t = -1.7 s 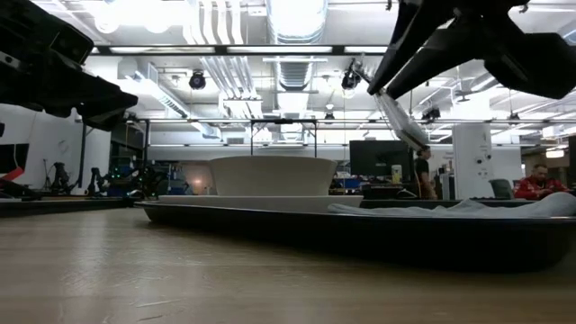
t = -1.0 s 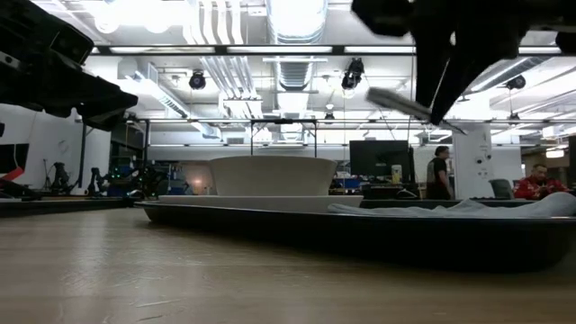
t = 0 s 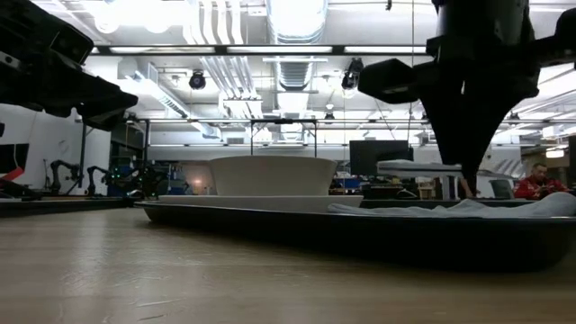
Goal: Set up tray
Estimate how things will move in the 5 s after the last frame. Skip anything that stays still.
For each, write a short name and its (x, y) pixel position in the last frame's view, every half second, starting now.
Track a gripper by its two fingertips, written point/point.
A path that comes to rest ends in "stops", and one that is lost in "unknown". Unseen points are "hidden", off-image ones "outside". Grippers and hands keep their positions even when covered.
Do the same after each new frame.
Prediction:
metal fork with pale handle: (452, 170) (456, 185) (461, 200) (463, 206) (464, 209) stops
robot's right gripper: (458, 176)/(460, 176) (458, 190)/(459, 190) (458, 205)/(459, 205) (458, 210)/(460, 210) (450, 209)/(467, 212) (450, 201)/(468, 203) (487, 177)/(505, 179) (540, 171)/(555, 173) (574, 150)/outside (562, 127)/(566, 131) outside/(574, 129)

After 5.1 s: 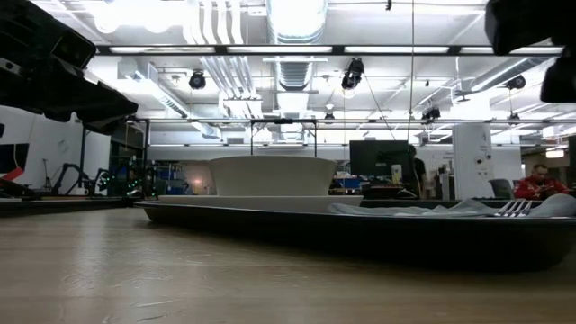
spoon with teal handle: hidden hidden hidden hidden hidden hidden hidden (542, 97) (451, 77) (308, 63) (281, 38)
robot's right gripper: outside outside outside outside outside outside outside outside (409, 59)/(407, 64) (278, 16)/(279, 21) outside

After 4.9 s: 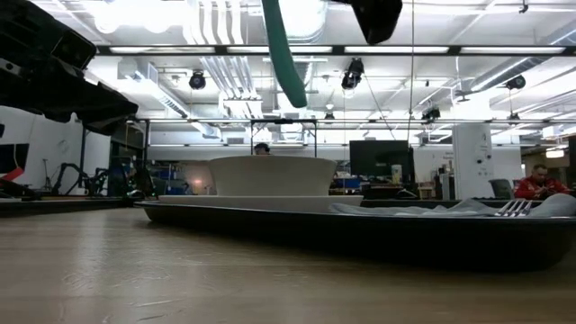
spoon with teal handle: (278, 36) (293, 44) (304, 40) (353, 86) (380, 102) (408, 154) (400, 176) (392, 176) (400, 175) (408, 174) (415, 176)
robot's right gripper: outside (296, 45)/(300, 50) (303, 38)/(306, 43) (351, 97)/(356, 100) (378, 113)/(383, 115) (406, 161)/(413, 162) (403, 182)/(410, 183) (395, 180)/(401, 181) (387, 177)/(393, 179) (387, 170)/(393, 171) (421, 186)/(427, 187)

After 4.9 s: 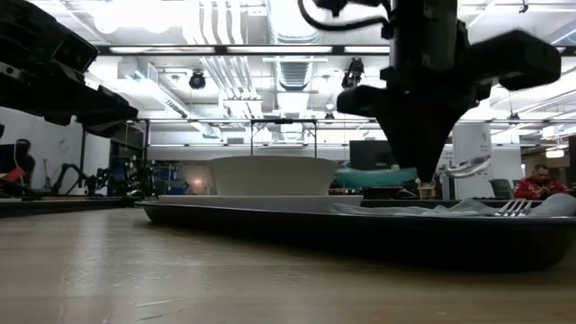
spoon with teal handle: (414, 174) (418, 184) (422, 194) (425, 202) (425, 202) (423, 210) stops
robot's right gripper: (416, 179)/(422, 179) (425, 201)/(432, 202) (425, 209)/(432, 210) (425, 209)/(432, 210) (425, 209)/(432, 210) (415, 208)/(435, 211) (410, 175)/(440, 178) (433, 155)/(463, 157) (502, 146)/(523, 148) outside outside

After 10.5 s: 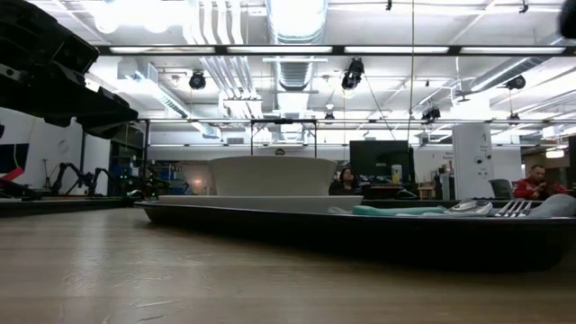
knife with pale handle: hidden hidden hidden (567, 127) (546, 166) (530, 192) (524, 201) (517, 210) (513, 215) stops
robot's right gripper: outside outside outside outside (551, 186)/(554, 185) (513, 204)/(515, 204) (517, 227)/(519, 227) (512, 230)/(518, 230) (508, 227)/(516, 227) (508, 223)/(516, 223) (504, 223)/(523, 223)

